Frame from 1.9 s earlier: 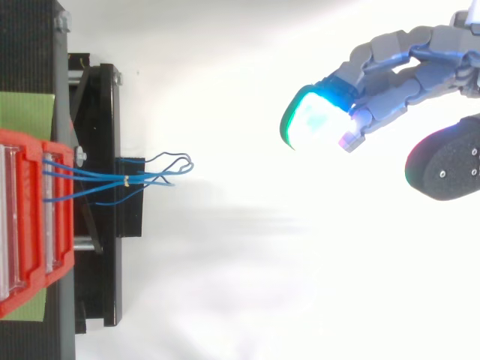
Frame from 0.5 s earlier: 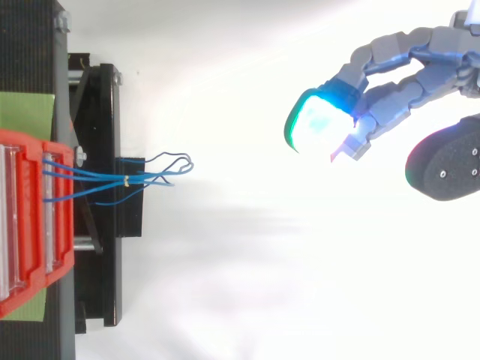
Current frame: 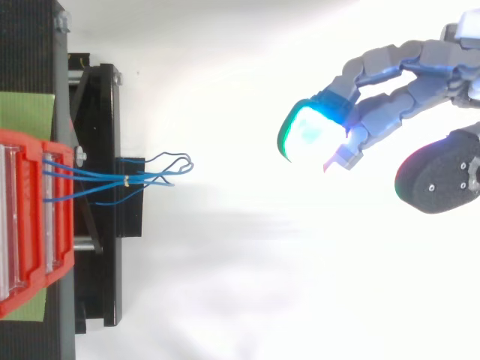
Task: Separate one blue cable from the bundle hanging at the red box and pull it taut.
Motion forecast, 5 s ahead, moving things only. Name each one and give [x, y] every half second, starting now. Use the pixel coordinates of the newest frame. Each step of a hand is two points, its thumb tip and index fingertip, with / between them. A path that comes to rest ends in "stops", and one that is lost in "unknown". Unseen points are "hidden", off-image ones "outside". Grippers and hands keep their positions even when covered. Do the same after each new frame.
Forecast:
blue cable: [129, 175] [129, 175] [128, 176] [128, 177] [129, 190] [131, 191] [135, 188] [138, 178] [143, 175] [147, 178] [149, 178]
blue cable: [129, 177] [129, 177] [129, 178] [129, 179] [130, 192] [132, 194] [136, 192] [139, 182] [143, 181] [148, 184] [149, 184]
blue cable: [120, 184] [120, 184] [120, 185] [120, 185] [122, 197] [123, 199] [127, 197] [130, 192] [133, 192] [137, 195] [137, 196]
five-fingered robot hand: [397, 191]/[295, 163] [306, 147]/[220, 129] [237, 188]/[174, 161] [168, 228]/[128, 193] [153, 248]/[113, 219] [152, 239]/[120, 220] [154, 232]/[132, 220] [157, 210]/[139, 210] [161, 209]/[147, 209] [185, 243]/[155, 215] [172, 224]/[157, 214]

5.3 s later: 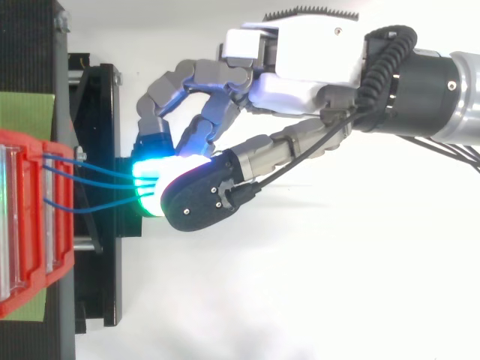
blue cable: [150, 178] [154, 178] [154, 178] [155, 178] [154, 178] [155, 180] [155, 179] [155, 178] [156, 172] stops
blue cable: [138, 197] [140, 197] [140, 200] [141, 201] [140, 203] [141, 204] [141, 205] [141, 206] [140, 207] [135, 219] [133, 226]
five-fingered robot hand: [164, 213]/[158, 213] [199, 255]/[163, 212] [174, 224]/[162, 212] [191, 246]/[164, 212] [172, 217]/[162, 212] [183, 230]/[162, 212] [184, 228]/[164, 211] [187, 235]/[164, 208] [190, 232]/[162, 201] [185, 222]/[161, 199] [173, 202]/[160, 199]

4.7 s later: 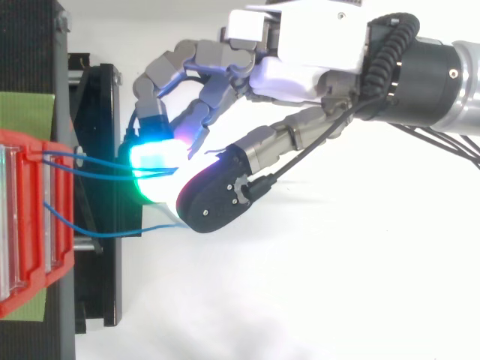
blue cable: [156, 169] [155, 170] [155, 179] [155, 188] [155, 190] [155, 189] [155, 189] [156, 190] [157, 191] [157, 193] [158, 195]
blue cable: [153, 176] [152, 178] [153, 186] [153, 193] [153, 196] [153, 196] [153, 196] [153, 197] [154, 199] [155, 200] [157, 202]
five-fingered robot hand: [181, 216]/[160, 199] [168, 193]/[161, 199] [174, 199]/[161, 202] [183, 228]/[161, 208] [184, 236]/[161, 210] [181, 234]/[167, 209] [179, 228]/[167, 209] [181, 228]/[168, 211] [183, 227]/[169, 212] [179, 226]/[167, 213] [176, 227]/[166, 216]

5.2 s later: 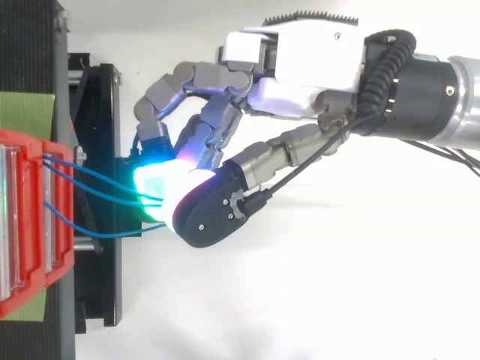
blue cable: [159, 197] [169, 195] [169, 195] [159, 204] [156, 208] [155, 209] [157, 210] [161, 205] [174, 180] [174, 178] [169, 171]
blue cable: [157, 204] [165, 202] [165, 202] [156, 211] [154, 212] [153, 213] [154, 214] [157, 211] [169, 188] [169, 187] [165, 184]
five-fingered robot hand: [176, 229]/[165, 218] [176, 236]/[159, 222] [176, 236]/[157, 223] [176, 240]/[150, 226] [174, 239]/[144, 225] [169, 237]/[145, 226] [176, 242]/[148, 228] [176, 243]/[149, 228] [176, 243]/[149, 228] [166, 232]/[149, 229] [163, 205]/[149, 223]

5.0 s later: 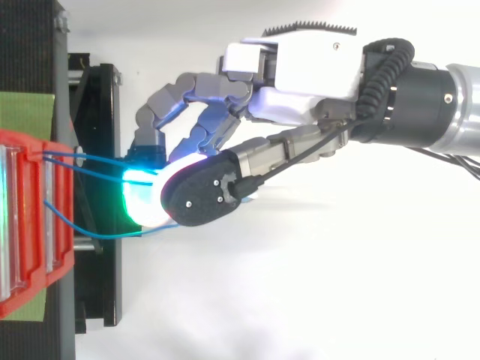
blue cable: [169, 171] [168, 168] [167, 164] [167, 164] [168, 164] [171, 165] [170, 160] [172, 159] [169, 155] [167, 148] [165, 135]
blue cable: [165, 184] [164, 181] [162, 178] [162, 180] [163, 182] [164, 188] [156, 197] [156, 200] [149, 204] [143, 202] [141, 201]
five-fingered robot hand: [163, 205]/[149, 223] [160, 199]/[153, 221] [156, 193]/[157, 218] [159, 193]/[160, 218] [163, 193]/[163, 218] [168, 212]/[165, 218] [177, 188]/[167, 215] [178, 219]/[168, 213] [186, 217]/[165, 208] [173, 166]/[161, 200] [169, 142]/[158, 169]

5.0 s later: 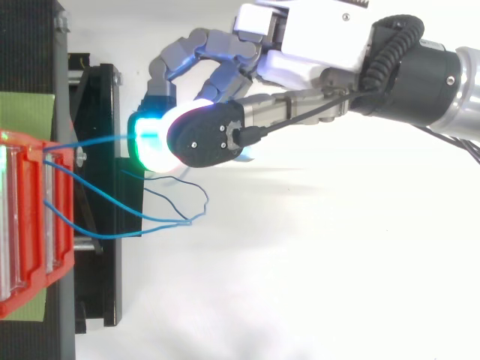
blue cable: [165, 135] [173, 150] [180, 161] [184, 164] [183, 157] [181, 151] [173, 120] [175, 119] [176, 122] [174, 130] [174, 136]
five-fingered robot hand: [169, 142]/[158, 169] [174, 157]/[163, 174] [185, 187]/[177, 195] [189, 197]/[177, 200] [187, 189]/[176, 192] [185, 182]/[175, 184] [178, 115]/[171, 138] [181, 119]/[172, 121] [181, 119]/[173, 128] [180, 119]/[174, 143] [180, 126]/[175, 148]

